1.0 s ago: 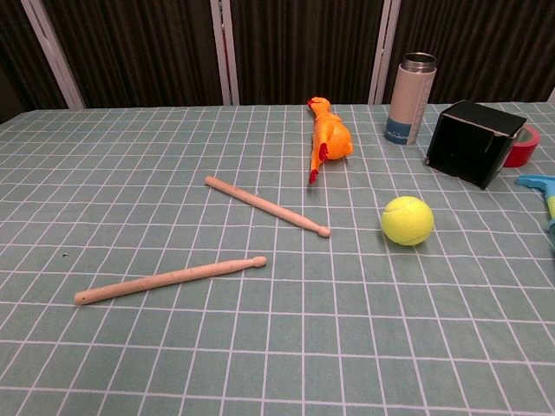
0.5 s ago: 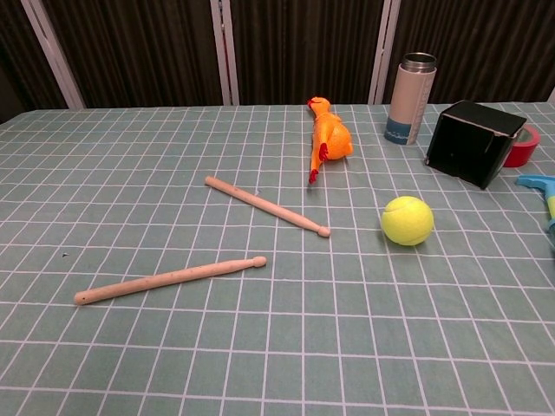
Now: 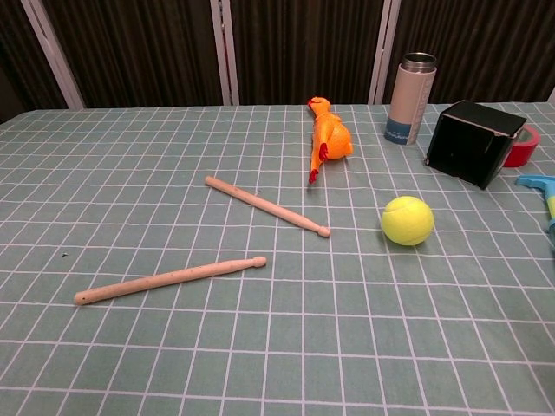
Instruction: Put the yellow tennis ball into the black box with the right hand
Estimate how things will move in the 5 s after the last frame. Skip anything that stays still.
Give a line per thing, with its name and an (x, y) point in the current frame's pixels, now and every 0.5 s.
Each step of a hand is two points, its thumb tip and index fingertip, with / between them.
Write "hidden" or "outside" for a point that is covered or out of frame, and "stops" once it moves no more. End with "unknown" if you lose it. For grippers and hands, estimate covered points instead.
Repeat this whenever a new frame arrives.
yellow tennis ball: (407, 220) (407, 220) (407, 220) (407, 220) (407, 220) (407, 210) (402, 197) (399, 192) (400, 189) (404, 180) (414, 169)
black and silver robot hand: outside (514, 296)/(467, 266) (430, 292)/(390, 229) (400, 279)/(367, 221) (415, 259)/(384, 205) (424, 251)/(393, 200) (420, 235)/(396, 187) (411, 218)/(390, 175) (400, 200)/(381, 162) (395, 184)/(380, 151) (401, 174)/(387, 145)

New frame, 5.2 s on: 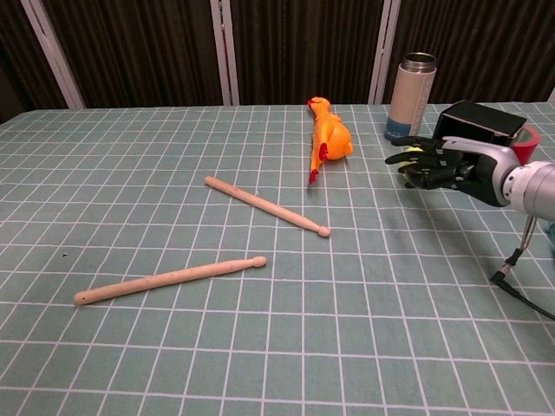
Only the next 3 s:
yellow tennis ball: (418, 165) (432, 154) (442, 152) (457, 147) (464, 145) stops
black and silver robot hand: (405, 171)/(391, 142) (428, 162)/(414, 133) (433, 158)/(420, 129) (440, 153)/(426, 122) (439, 163)/(427, 125) (444, 190)/(423, 132) outside

